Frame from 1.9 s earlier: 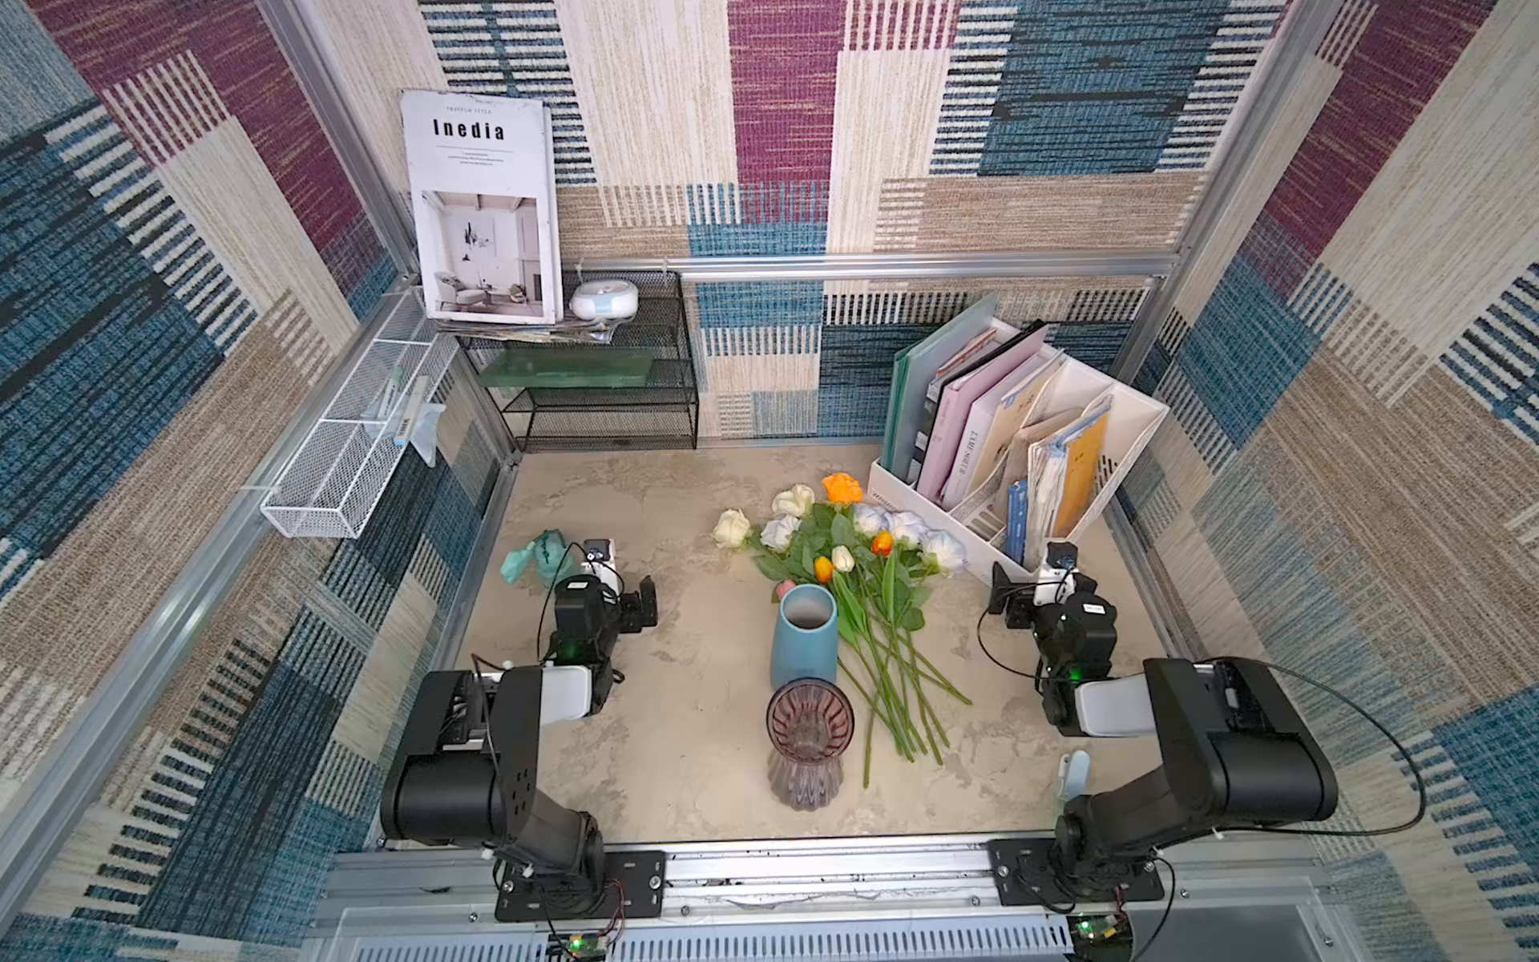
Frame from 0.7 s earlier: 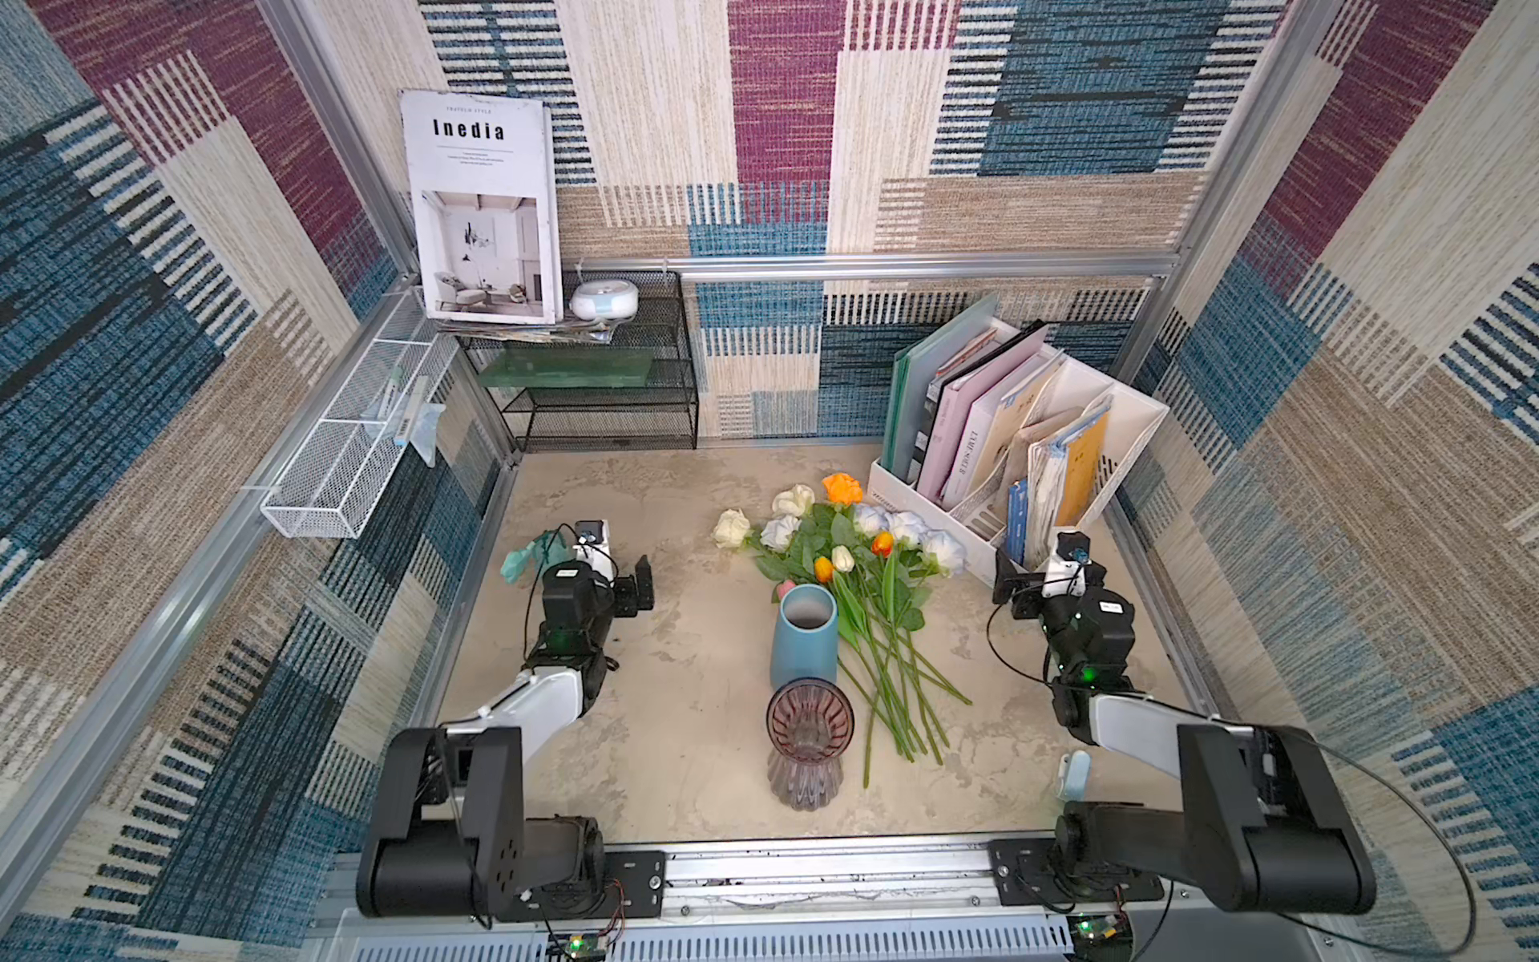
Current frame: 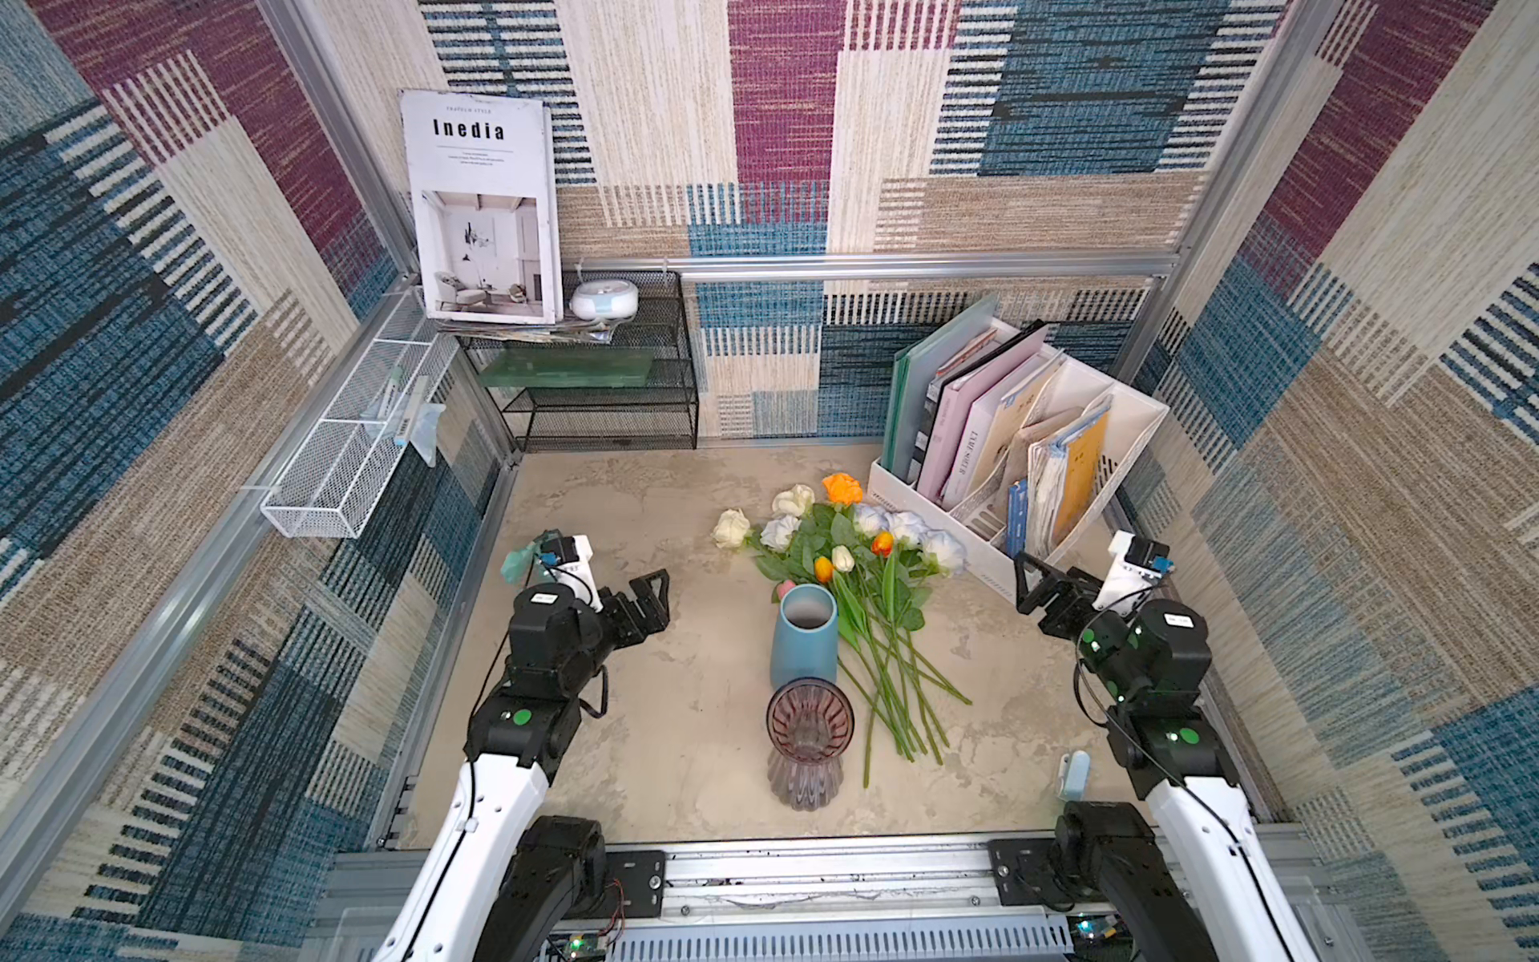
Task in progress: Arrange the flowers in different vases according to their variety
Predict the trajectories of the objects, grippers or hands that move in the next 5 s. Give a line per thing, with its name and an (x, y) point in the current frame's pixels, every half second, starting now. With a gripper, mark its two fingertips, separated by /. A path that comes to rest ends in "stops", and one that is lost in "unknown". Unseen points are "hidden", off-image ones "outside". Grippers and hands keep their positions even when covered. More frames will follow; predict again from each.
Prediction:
orange tulip: (892, 606) (892, 606) (892, 606) (892, 606) (892, 606) (892, 606) (892, 606) (891, 604) (887, 599) (897, 517) (880, 397)
robot's left gripper: (609, 593)/(665, 576) (633, 631)/(677, 598) (666, 626)/(706, 595) (663, 627)/(709, 604) stops
robot's right gripper: (1019, 556)/(1069, 571) (972, 582)/(999, 594) (913, 597)/(935, 602) (888, 629)/(906, 630) (887, 641)/(897, 641) (895, 626)/(901, 625) (889, 654)/(900, 654) (886, 655)/(896, 655) (892, 648)/(894, 647) (901, 586)/(903, 586) (863, 504)/(865, 502)

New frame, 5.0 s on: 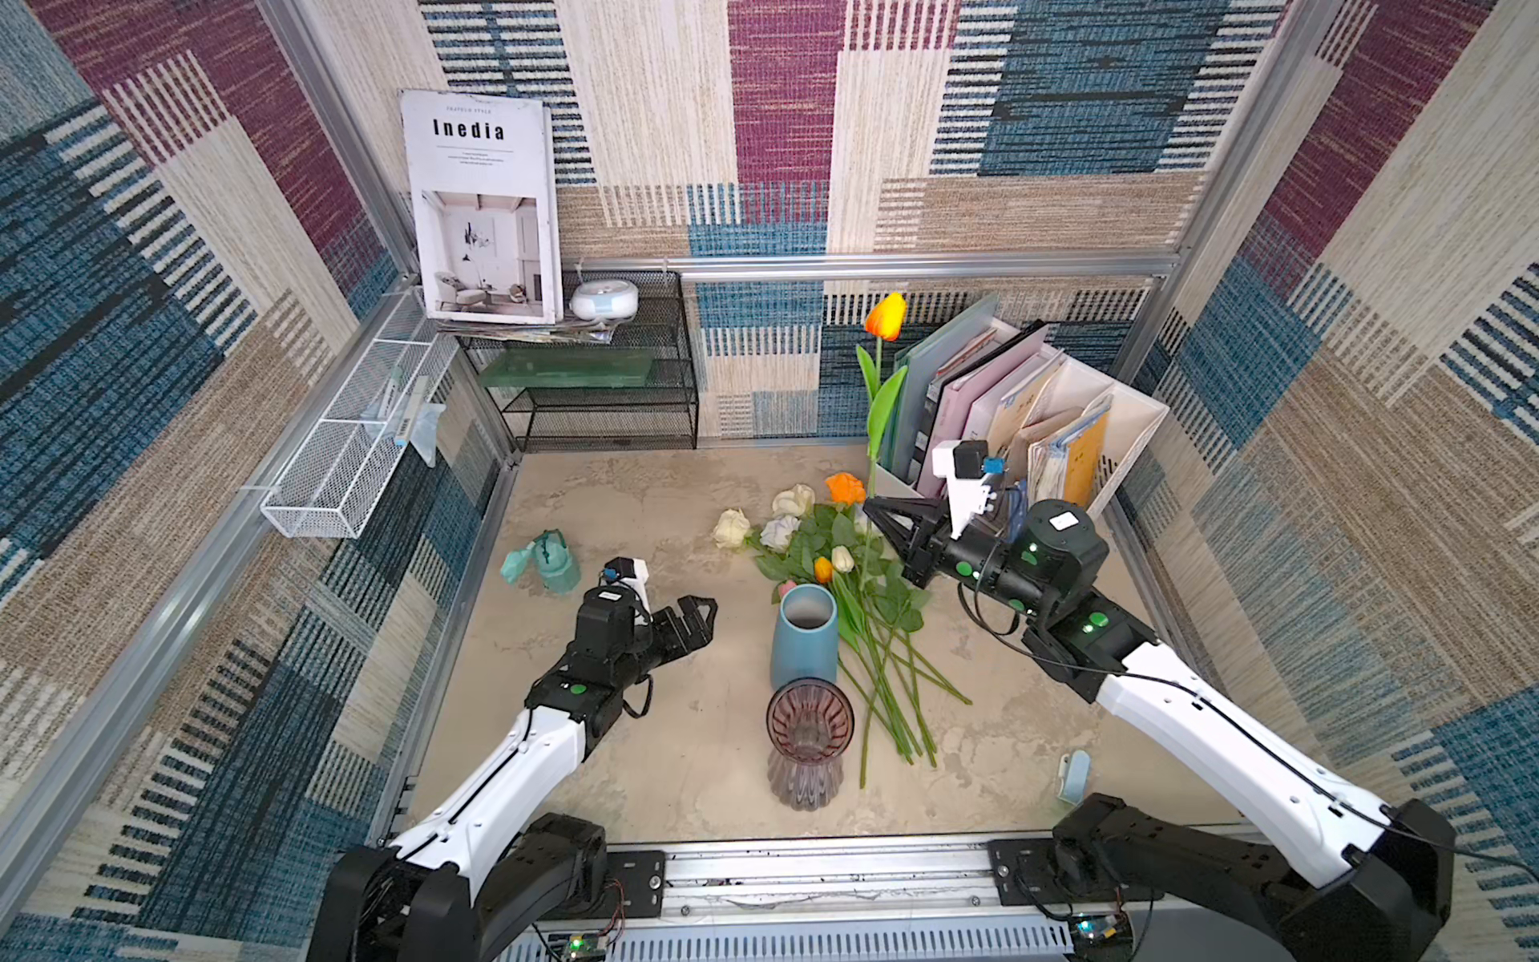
orange tulip: (880, 397) (825, 457) (792, 505) (793, 533) (795, 562) (783, 567) (749, 537) (716, 506) hidden (669, 500) hidden
blue ceramic vase: (806, 640) (806, 640) (806, 640) (806, 640) (806, 640) (791, 629) (755, 602) (719, 575) (697, 589) (673, 599) (681, 596)
robot's left gripper: (667, 624)/(715, 604) (668, 621)/(716, 602) (668, 619)/(717, 602) (671, 620)/(719, 603) (670, 622)/(720, 606) (671, 623)/(721, 607) (662, 621)/(713, 603) (691, 624)/(741, 612) (657, 558)/(710, 535) (651, 568)/(701, 544) (656, 566)/(701, 554)
robot's right gripper: (864, 504)/(865, 502) (800, 553)/(801, 551) (801, 595)/(805, 589) (828, 595)/(846, 577) (859, 665)/(875, 654) (823, 672)/(838, 658) (776, 638)/(790, 622) (779, 662)/(793, 646) (754, 565)/(773, 553) (732, 578)/(754, 571) (739, 593)/(762, 586)

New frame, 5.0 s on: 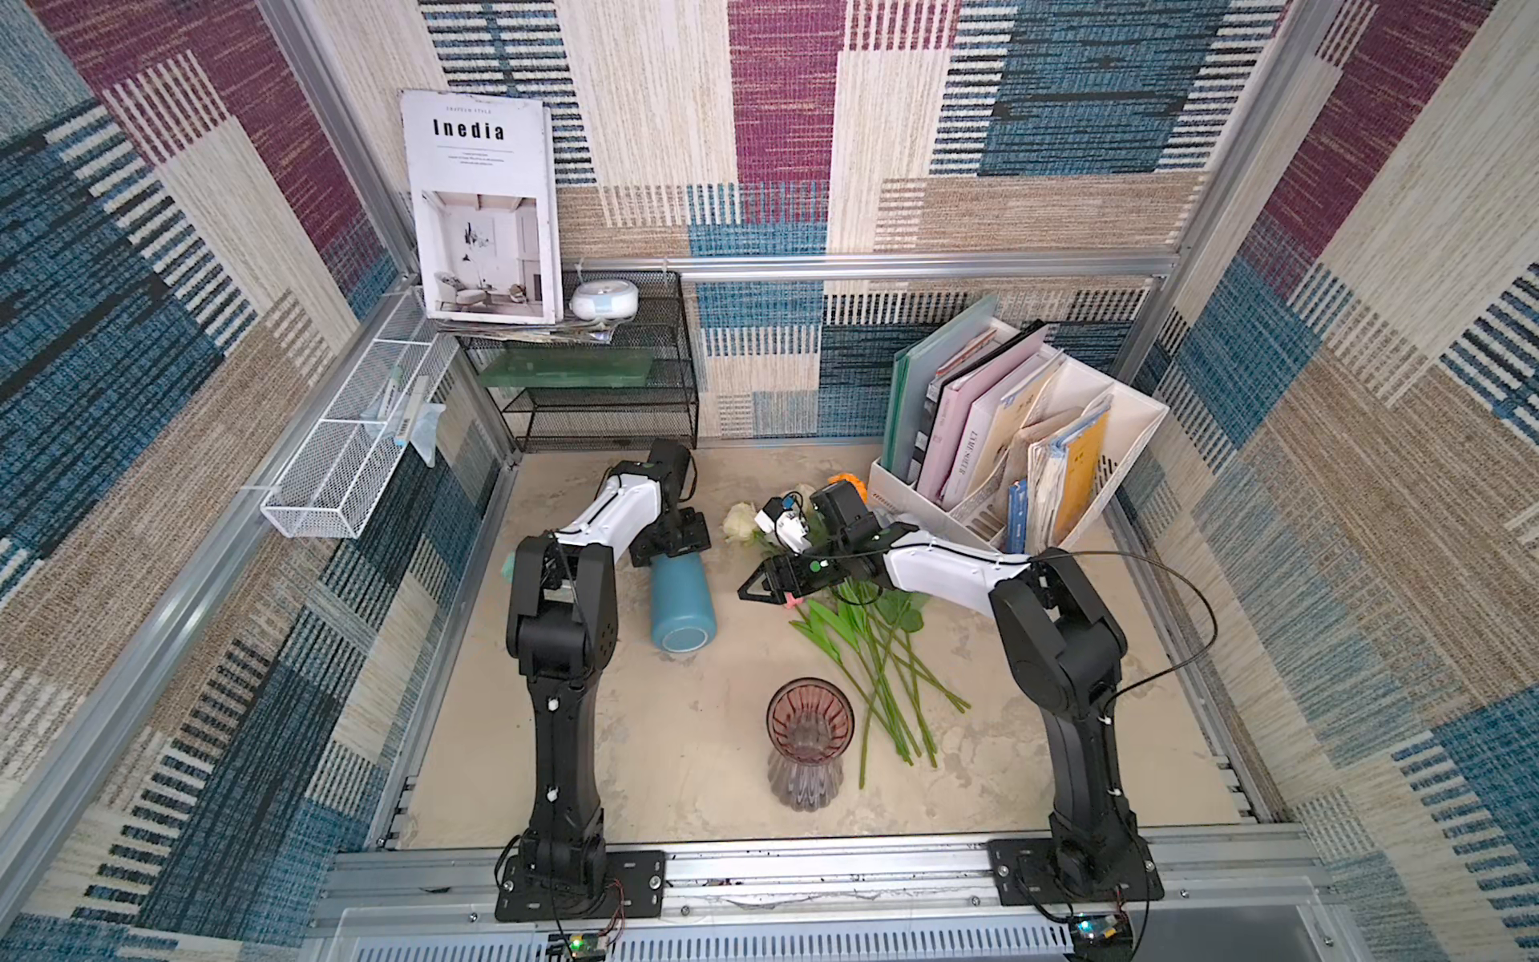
orange tulip: hidden hidden (675, 464) (659, 450) (647, 460) (636, 476) (632, 499) (627, 513) (619, 518) stops
blue ceramic vase: (681, 596) (691, 608) (690, 588) (676, 556) (669, 552) (663, 564) (661, 578) stops
robot's left gripper: (656, 566)/(701, 554) (660, 563)/(708, 550) (662, 532)/(714, 524) (640, 510)/(695, 505) (633, 506)/(688, 500) (622, 528)/(678, 518) (614, 525)/(678, 513) (604, 512)/(673, 498) (595, 547)/(665, 529) (601, 615)/(664, 591) (611, 650)/(670, 624)
robot's right gripper: (739, 593)/(762, 586) (755, 584)/(779, 575) (764, 548)/(790, 539) (786, 548)/(816, 538) (805, 553)/(838, 542) (809, 562)/(843, 550) (820, 577)/(856, 568) (836, 595)/(868, 588) (855, 635)/(873, 631) stops

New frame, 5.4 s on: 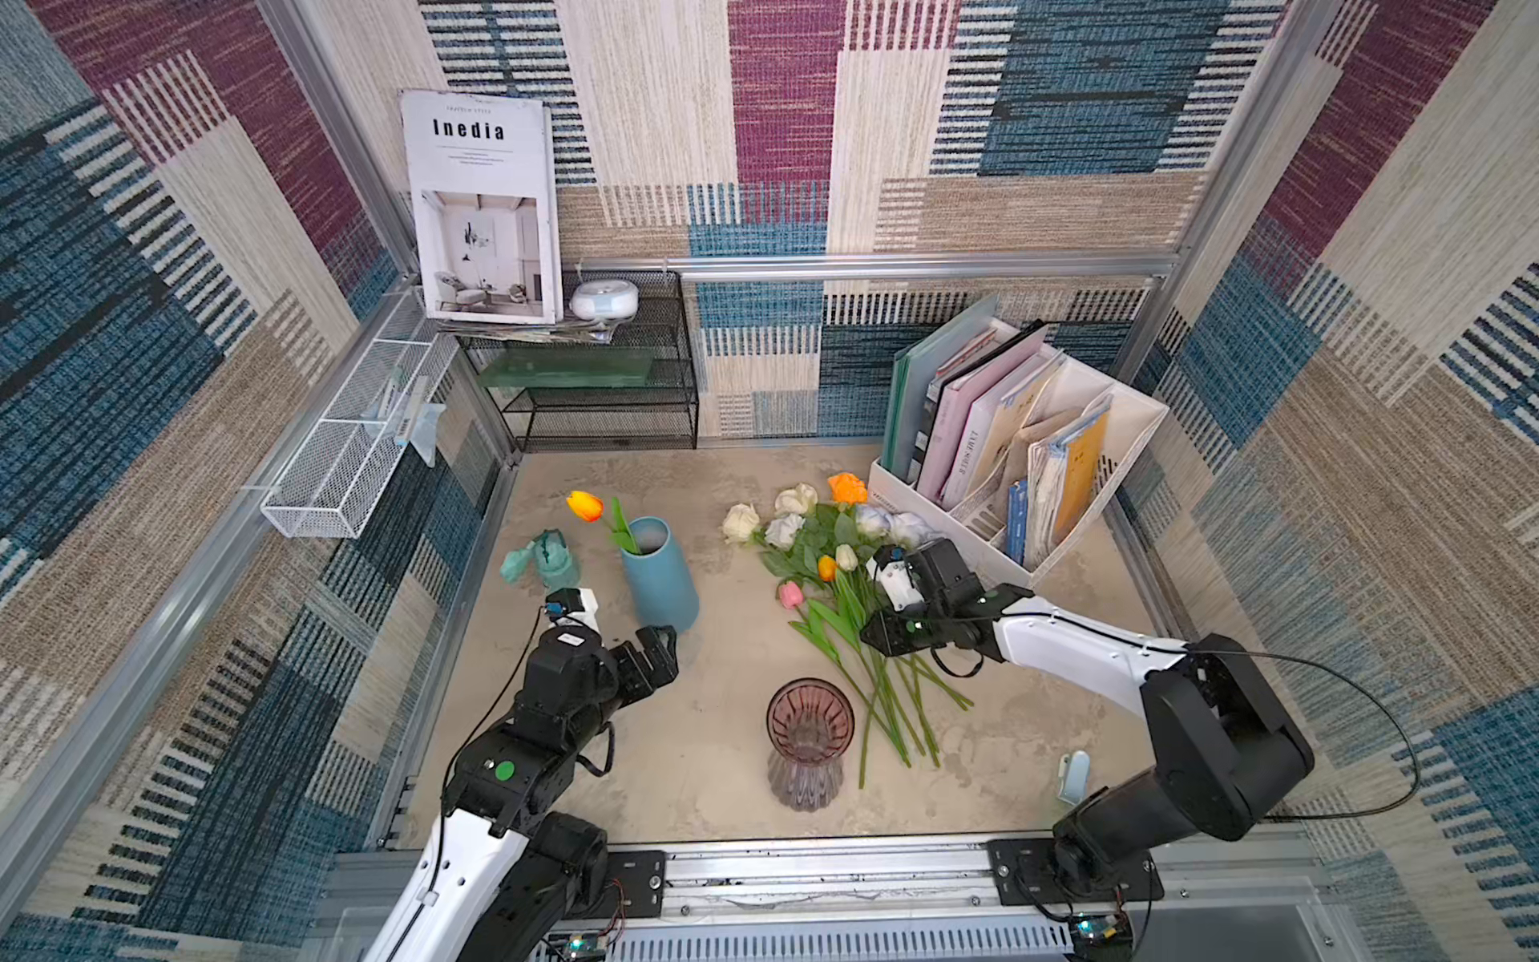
white tulip: (866, 618) (860, 605) (854, 569) (824, 452) (712, 366) (627, 376) (622, 469) (630, 509) stops
robot's left gripper: (614, 658)/(672, 631) (616, 662)/(673, 636) (614, 664)/(671, 638) (607, 675)/(662, 648) (596, 686)/(652, 657) (598, 689)/(653, 660) (603, 688)/(658, 659) (612, 678)/(667, 651) (638, 681)/(691, 654) (650, 680)/(702, 654) (650, 683)/(702, 656)
robot's right gripper: (860, 637)/(870, 635) (860, 651)/(869, 650) (865, 618)/(867, 618) (837, 494)/(839, 493) (717, 407)/(718, 405) (628, 428)/(629, 426) (623, 492)/(632, 470) (686, 503)/(705, 473) (818, 591)/(840, 579) (844, 648)/(864, 641) (846, 659)/(857, 655)

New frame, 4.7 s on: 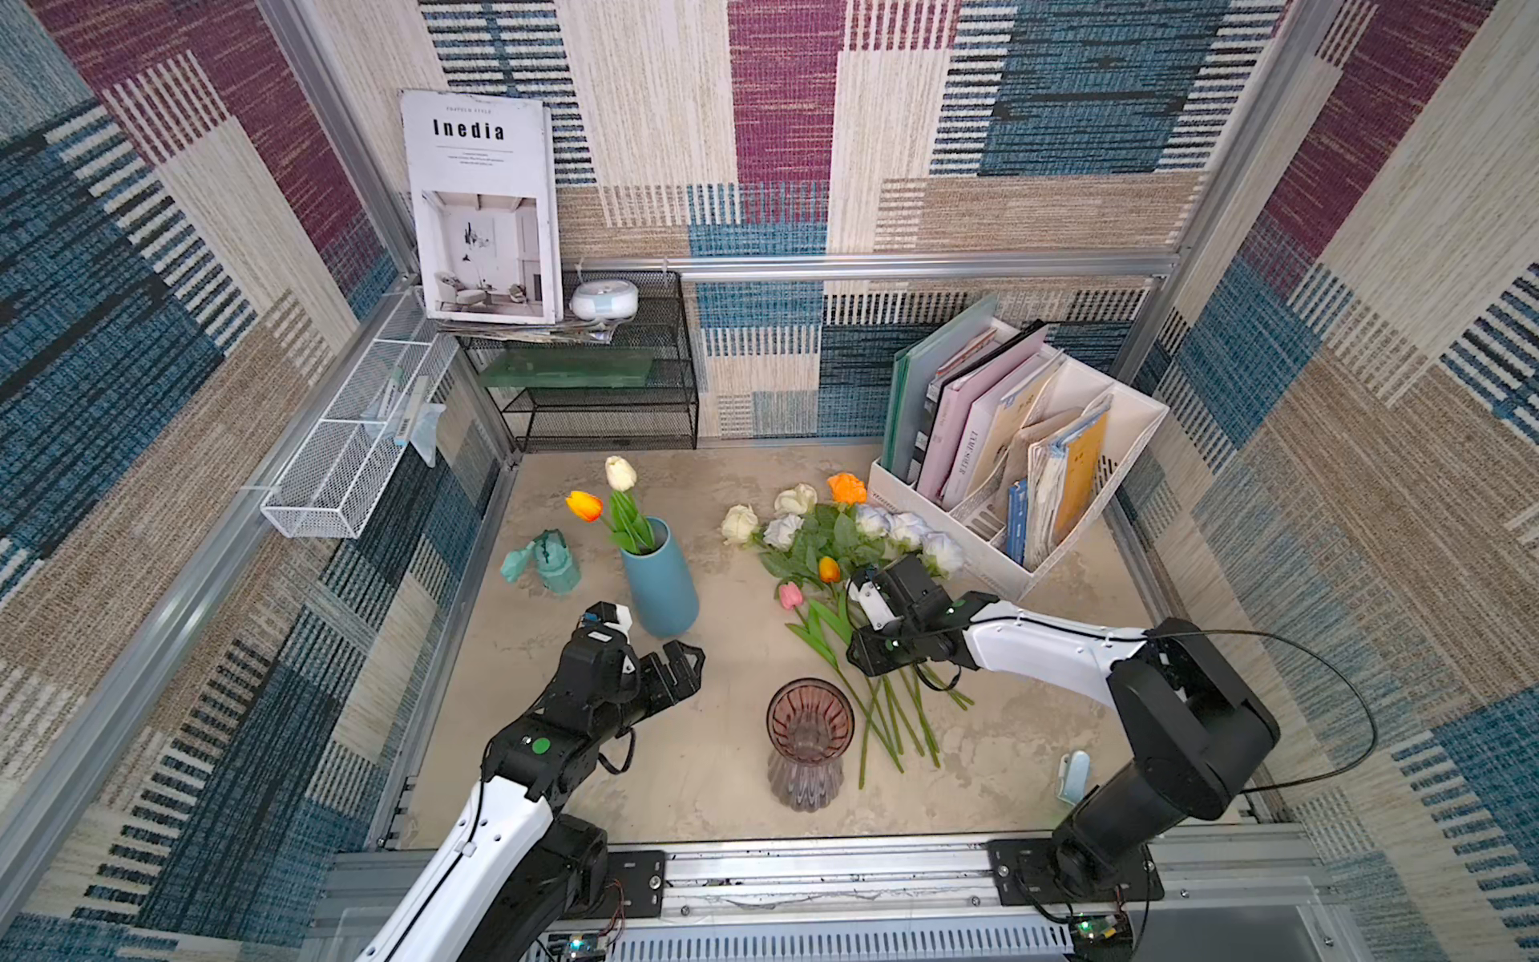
yellow-orange tulip: (849, 628) (844, 625) (798, 532) (711, 423) (644, 386) (624, 403) (630, 459) (645, 519) stops
robot's left gripper: (650, 681)/(701, 654) (649, 682)/(701, 656) (634, 686)/(686, 659) (627, 691)/(680, 664) (625, 693)/(678, 666) (623, 697)/(676, 670) (620, 697)/(673, 669) (645, 700)/(695, 675) (672, 727)/(718, 702) (700, 772)/(738, 755) (715, 766)/(751, 746)
robot's right gripper: (847, 658)/(865, 652) (848, 653)/(852, 652) (822, 562)/(824, 560) (723, 443)/(725, 441) (649, 425)/(651, 423) (629, 444)/(630, 442) (634, 473)/(644, 456) (692, 511)/(711, 488) (845, 621)/(885, 595) (877, 753)/(898, 721) (861, 800)/(874, 749)

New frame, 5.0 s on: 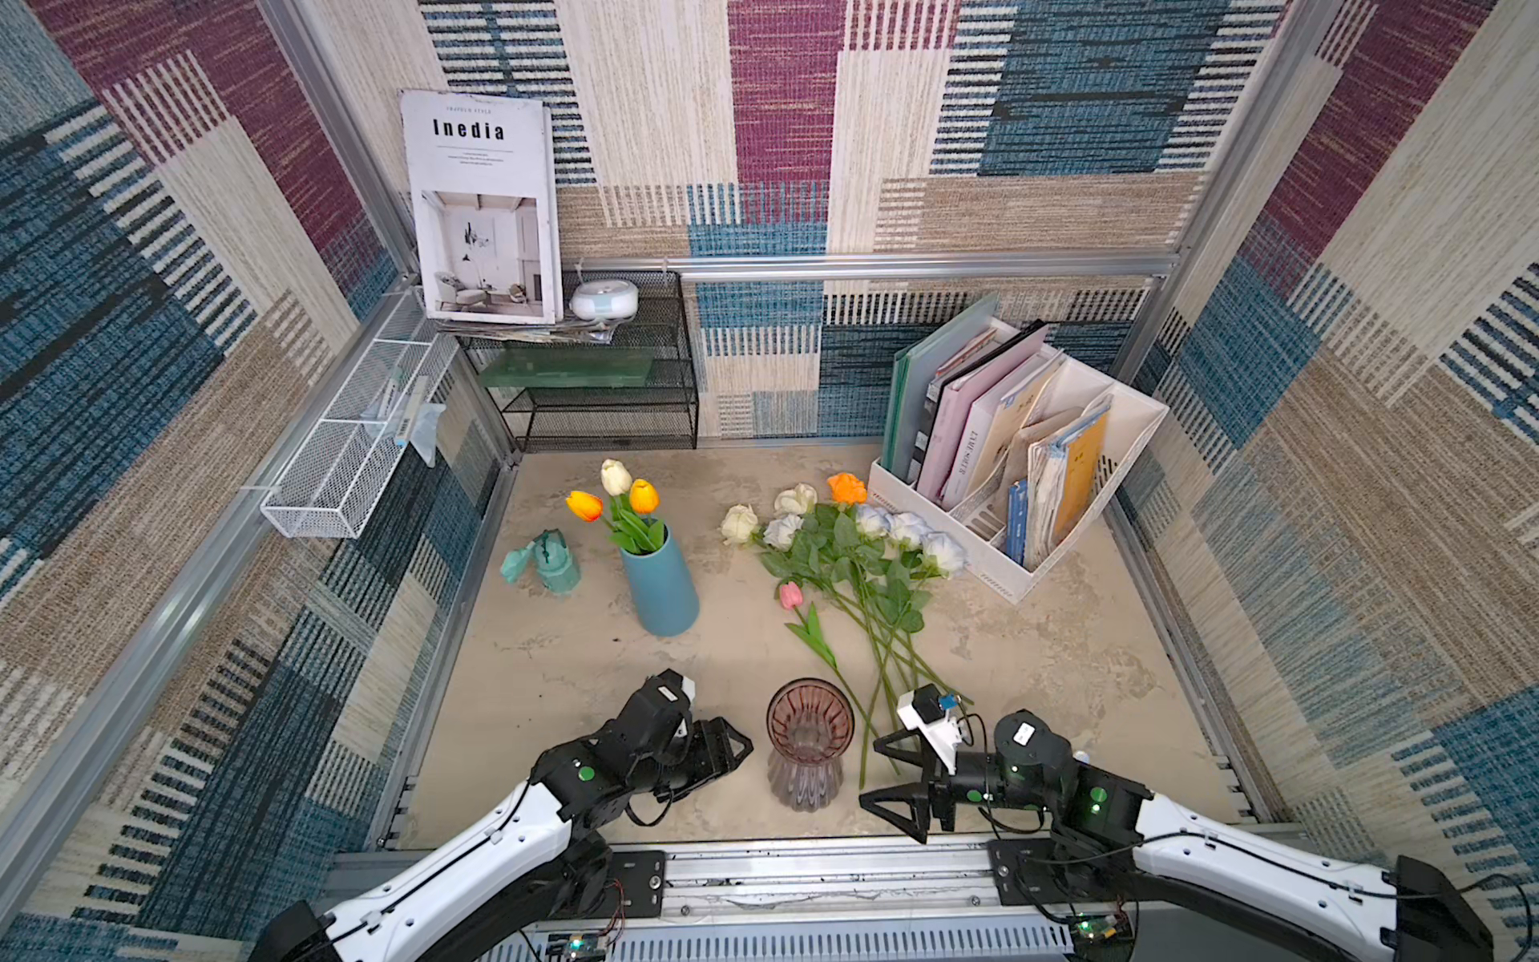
purple glass vase: (808, 741) (808, 741) (800, 736) (782, 724) (756, 699) (738, 673) stops
robot's left gripper: (715, 766)/(751, 746) (724, 755)/(752, 735) (734, 739)/(758, 722) (718, 721)/(742, 705) (692, 710)/(720, 693) (658, 719)/(690, 700) stops
robot's right gripper: (861, 800)/(874, 749) (845, 804)/(863, 741) (826, 797)/(849, 730) (795, 779)/(822, 719) (751, 744)/(785, 689) (738, 714)/(778, 660) (826, 656)/(874, 625) (870, 617)/(902, 620) (879, 619)/(900, 625) (885, 626)/(888, 626) (891, 573)/(894, 574)

